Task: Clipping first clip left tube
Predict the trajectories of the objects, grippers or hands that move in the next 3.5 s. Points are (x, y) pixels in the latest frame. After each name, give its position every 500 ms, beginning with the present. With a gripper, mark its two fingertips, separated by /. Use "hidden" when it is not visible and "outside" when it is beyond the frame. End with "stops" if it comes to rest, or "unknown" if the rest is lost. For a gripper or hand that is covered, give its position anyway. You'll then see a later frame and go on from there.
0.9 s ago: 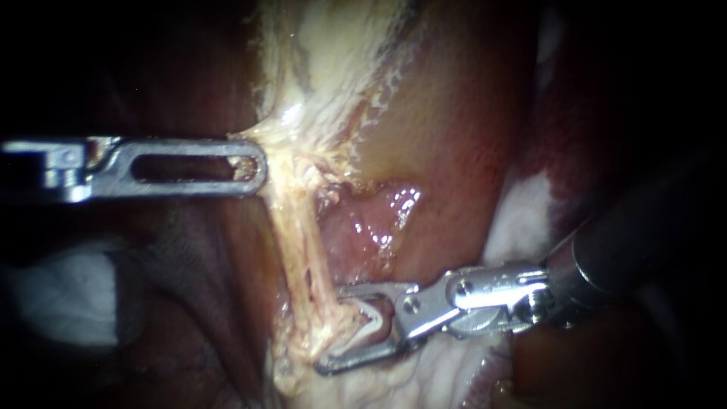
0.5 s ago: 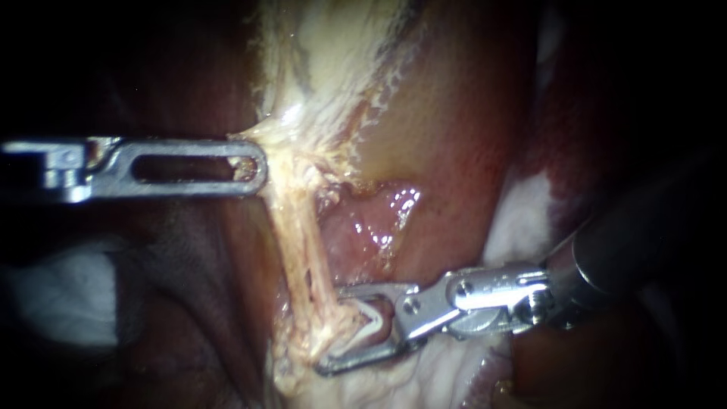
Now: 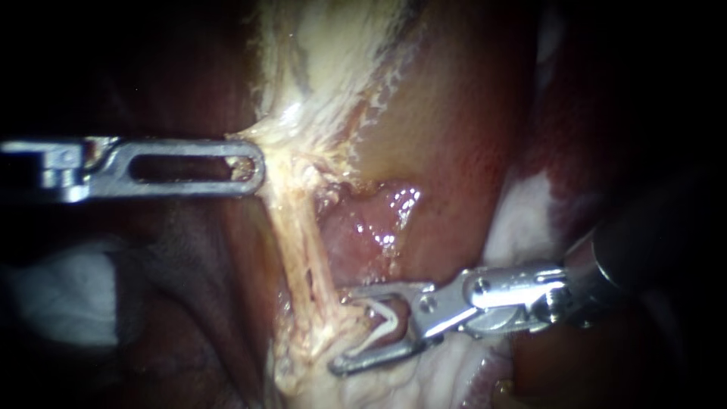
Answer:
white surgical clip: (369, 326) (400, 316) (364, 311) (332, 310) (319, 319) (305, 329) (285, 338) (272, 327)
left gripper: (265, 168)/(260, 161) (253, 164)/(249, 157) (251, 165)/(247, 158) (250, 166)/(245, 160) (249, 169)/(245, 162) stops
right gripper: (334, 295)/(333, 368) (360, 279)/(368, 358) (324, 276)/(330, 354) (293, 276)/(297, 353) (279, 289)/(282, 364) (266, 302)/(268, 375) (241, 314)/(253, 386) (232, 322)/(238, 349)

